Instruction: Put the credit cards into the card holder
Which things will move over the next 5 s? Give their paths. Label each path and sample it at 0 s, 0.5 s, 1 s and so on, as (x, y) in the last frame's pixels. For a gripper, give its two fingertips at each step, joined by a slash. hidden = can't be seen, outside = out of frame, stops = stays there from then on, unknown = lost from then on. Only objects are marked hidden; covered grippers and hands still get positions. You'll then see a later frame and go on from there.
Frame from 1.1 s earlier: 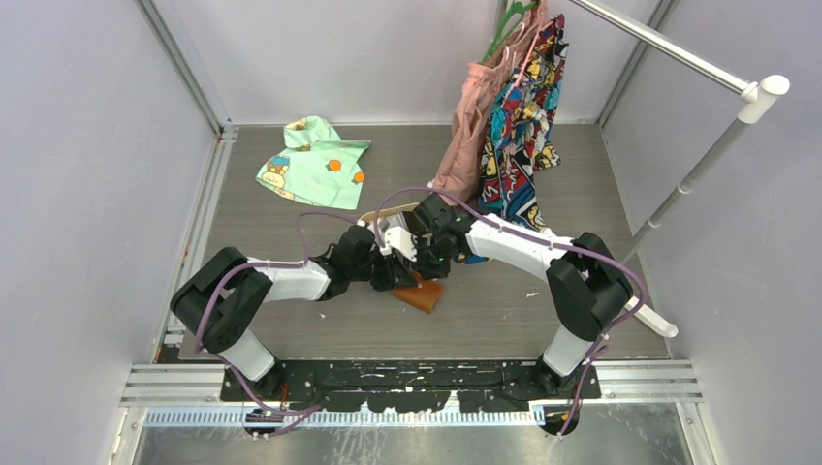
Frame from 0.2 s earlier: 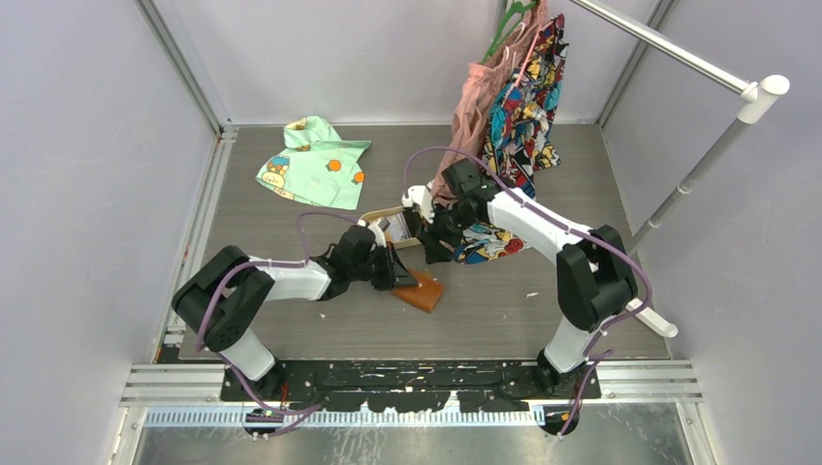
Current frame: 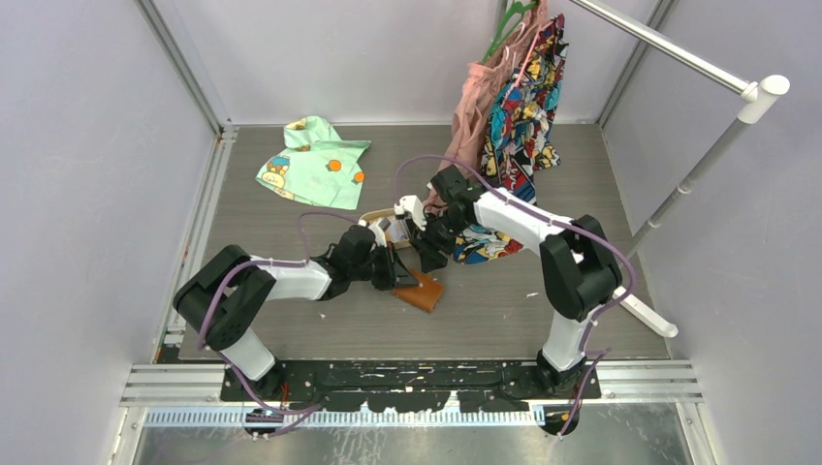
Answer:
robot's right gripper: (424, 270)/(427, 255) (424, 269)/(426, 261) (427, 271)/(429, 265) (428, 268)/(428, 268) (424, 274)/(424, 274) (426, 281)/(426, 281) (424, 284)/(424, 284) (425, 284)/(425, 284) (426, 282)/(426, 282) (424, 288)/(424, 288) (423, 289)/(423, 289)

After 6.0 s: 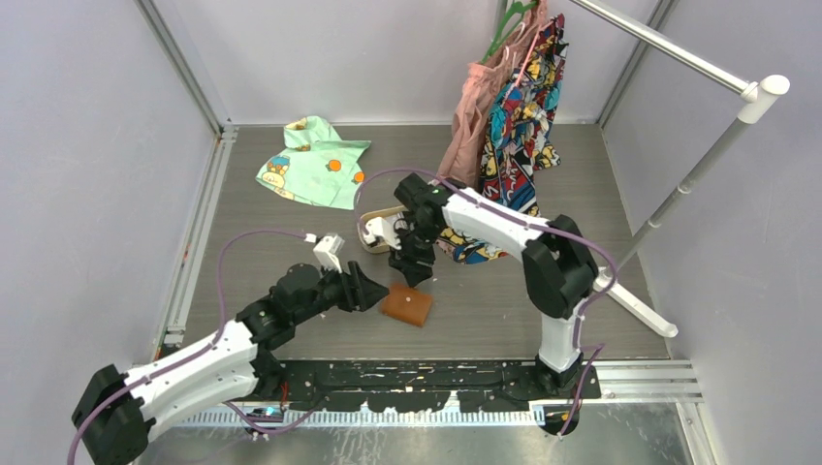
robot's left gripper: (373, 285)/(387, 288) (366, 295)/(380, 294) (391, 309)/(401, 308) (403, 324)/(413, 323) (381, 289)/(396, 300) (403, 286)/(411, 295) (414, 285)/(419, 291) (408, 292)/(413, 297) stops
robot's right gripper: (411, 285)/(408, 268) (429, 315)/(425, 302) (432, 305)/(430, 296) (436, 295)/(435, 285) (444, 318)/(431, 297) (441, 322)/(428, 303) (434, 317)/(423, 302) stops

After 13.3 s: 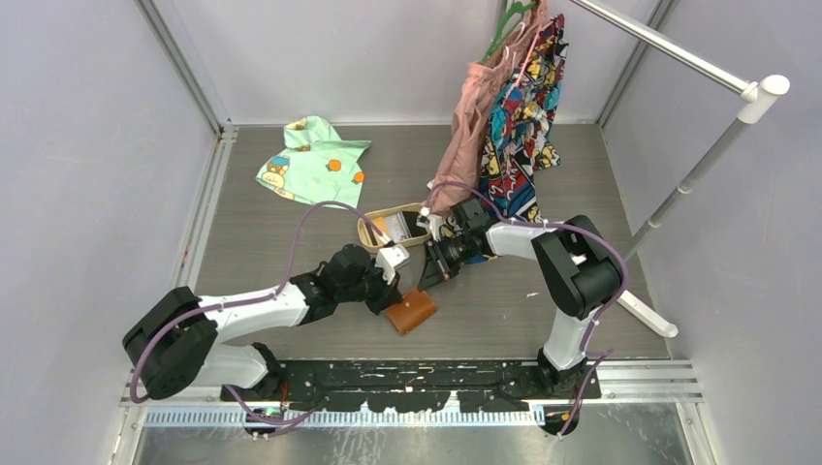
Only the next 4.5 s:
robot's left gripper: (402, 297)/(403, 298) (406, 300)/(407, 300) (403, 302)/(404, 303) (408, 304)/(408, 304) (407, 305)/(407, 306) (413, 312)/(413, 313) (416, 310)/(417, 312) (400, 283)/(418, 307) (398, 289)/(412, 307) (399, 291)/(411, 307)
robot's right gripper: (420, 287)/(420, 287) (420, 287)/(420, 287) (420, 287)/(420, 286) (420, 287)/(420, 287) (420, 287)/(420, 287) (420, 286)/(420, 286) (418, 286)/(420, 285) (420, 285)/(427, 276) (456, 323)/(436, 291) (437, 320)/(421, 294)

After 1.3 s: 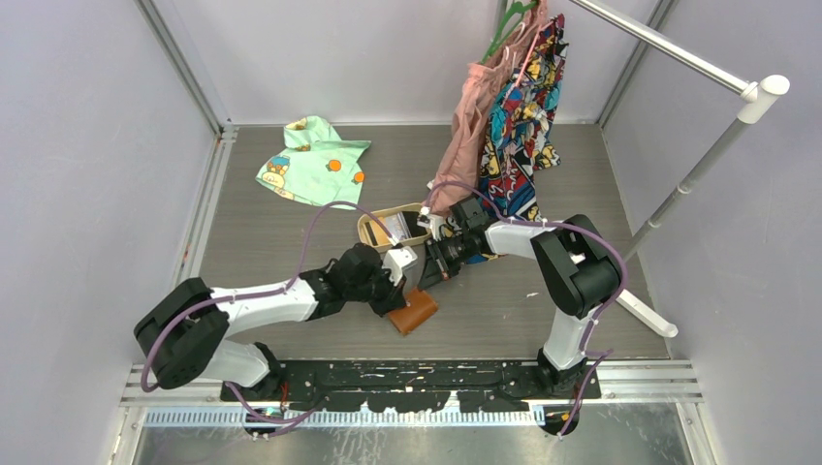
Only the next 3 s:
robot's left gripper: (406, 303)/(406, 304) (407, 304)/(408, 305) (411, 307)/(411, 308) (416, 315)/(416, 315) (406, 277)/(420, 299) (401, 290)/(417, 312) (400, 289)/(413, 307)
robot's right gripper: (420, 287)/(420, 287) (420, 287)/(420, 287) (420, 287)/(420, 287) (419, 286)/(419, 286) (418, 285)/(423, 281) (438, 299)/(433, 273) (451, 324)/(432, 298)

